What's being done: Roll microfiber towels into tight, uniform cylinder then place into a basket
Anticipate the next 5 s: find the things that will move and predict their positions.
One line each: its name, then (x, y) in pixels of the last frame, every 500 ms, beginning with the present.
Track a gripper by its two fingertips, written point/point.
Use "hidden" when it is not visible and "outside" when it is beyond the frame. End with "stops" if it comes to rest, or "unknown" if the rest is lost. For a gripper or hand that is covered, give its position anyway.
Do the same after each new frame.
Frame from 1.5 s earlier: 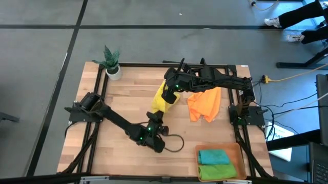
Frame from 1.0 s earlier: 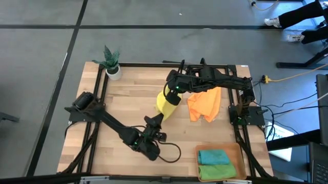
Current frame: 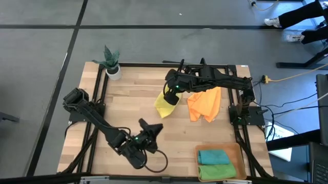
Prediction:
yellow microfiber towel: (167, 102) (165, 101) (163, 100) (164, 100) (164, 99) (163, 98) (162, 96) (162, 94) (163, 93) stops
robot's left gripper: (162, 125)/(163, 126) (158, 119)/(157, 121) (156, 107)/(156, 108) (156, 103)/(156, 105) (157, 104)/(157, 106) (153, 100)/(153, 102) (151, 97)/(152, 98) (151, 93)/(152, 94) (154, 90)/(154, 92) (154, 91)/(155, 92) (156, 89)/(156, 90)
robot's right gripper: (169, 84)/(169, 83) (167, 83)/(167, 83) (166, 84)/(167, 83) (166, 83)/(167, 83) (166, 83)/(167, 83) (166, 83)/(166, 82) (162, 80)/(162, 80) (160, 79)/(160, 79) stops

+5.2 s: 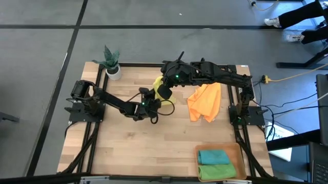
yellow microfiber towel: (163, 91) (161, 93) (158, 95) (155, 80) (152, 85) (153, 99) (152, 108) (152, 113) stops
robot's left gripper: (156, 89)/(156, 89) (152, 91)/(152, 91) (146, 89)/(146, 89) (143, 76)/(143, 76) (144, 81)/(144, 81) (146, 109)/(146, 109) (138, 132)/(138, 132) (137, 135)/(137, 135) stops
robot's right gripper: (160, 79)/(160, 78) (161, 80)/(161, 79) (168, 78)/(168, 78) (174, 57)/(174, 56) (181, 76)/(181, 76) (181, 105)/(181, 105) (175, 130)/(175, 130) (174, 135)/(175, 135) (174, 135)/(174, 135) (172, 134)/(172, 132) (172, 136)/(173, 131)

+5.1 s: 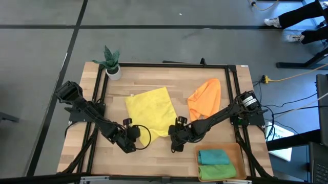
yellow microfiber towel: (152, 114) (153, 119) stops
robot's right gripper: (172, 136)/(173, 131) (170, 145)/(171, 139) (177, 148)/(176, 142) (181, 141)/(181, 135) (180, 142)/(180, 136) (179, 139)/(179, 136) (177, 138)/(177, 138) (175, 146)/(175, 146) (173, 152)/(173, 149) (172, 149)/(171, 144) (171, 146)/(170, 141)

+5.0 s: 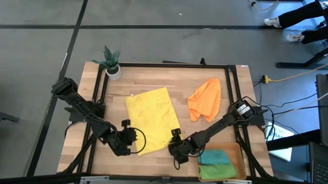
yellow microfiber towel: (154, 121) (154, 121) (154, 121) (153, 120) (152, 119) (150, 114) (149, 107) stops
robot's left gripper: (137, 137)/(137, 140) (137, 137)/(137, 140) (137, 137)/(137, 140) (137, 137)/(137, 140) (137, 137)/(137, 140) (137, 137)/(137, 140) (137, 137)/(137, 140) (137, 137)/(137, 140) (138, 129)/(138, 132) (138, 119)/(138, 121) (138, 115)/(138, 117)
robot's right gripper: (171, 146)/(170, 141) (170, 141)/(170, 138) (170, 140)/(170, 139) (168, 141)/(168, 141) (165, 136)/(165, 136) (159, 115)/(159, 115) (157, 96)/(157, 96) (155, 98)/(155, 96) (160, 106)/(161, 101) (165, 132)/(165, 127) (168, 142)/(168, 137)

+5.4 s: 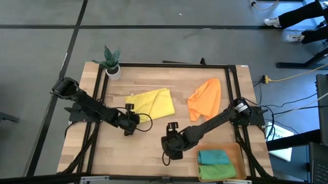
robot's left gripper: (138, 117)/(138, 119) (137, 117)/(137, 118) (138, 115)/(138, 115) (136, 106)/(136, 106) (127, 103)/(127, 103) (126, 106)/(127, 107) (125, 101)/(127, 103) (130, 104)/(131, 105) (131, 111)/(132, 113) (135, 122)/(136, 123) (138, 130)/(139, 132)
robot's right gripper: (168, 142)/(168, 137) (168, 142)/(168, 137) (168, 142)/(168, 137) (168, 142)/(167, 137) (167, 142)/(167, 137) (166, 142)/(166, 137) (164, 138)/(164, 133) (164, 123)/(165, 119) (167, 116)/(168, 112) (167, 103)/(168, 100) (164, 100)/(166, 96)

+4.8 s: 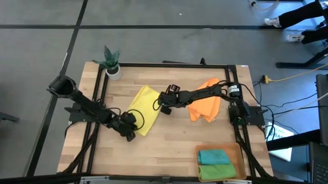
robot's left gripper: (137, 128)/(138, 130) (137, 129)/(137, 132) (129, 121)/(130, 123) (128, 121)/(129, 123) (128, 123)/(129, 125) (130, 127)/(130, 129) (132, 131)/(133, 133) (135, 133)/(136, 135) stops
robot's right gripper: (165, 99)/(167, 95) (160, 111)/(161, 106) (150, 131)/(149, 126) (148, 129)/(148, 125) (150, 125)/(150, 122) (151, 125)/(151, 121) (155, 123)/(156, 119) (155, 125)/(155, 121) (157, 136)/(155, 131) (156, 143)/(153, 137) (156, 138)/(152, 131)

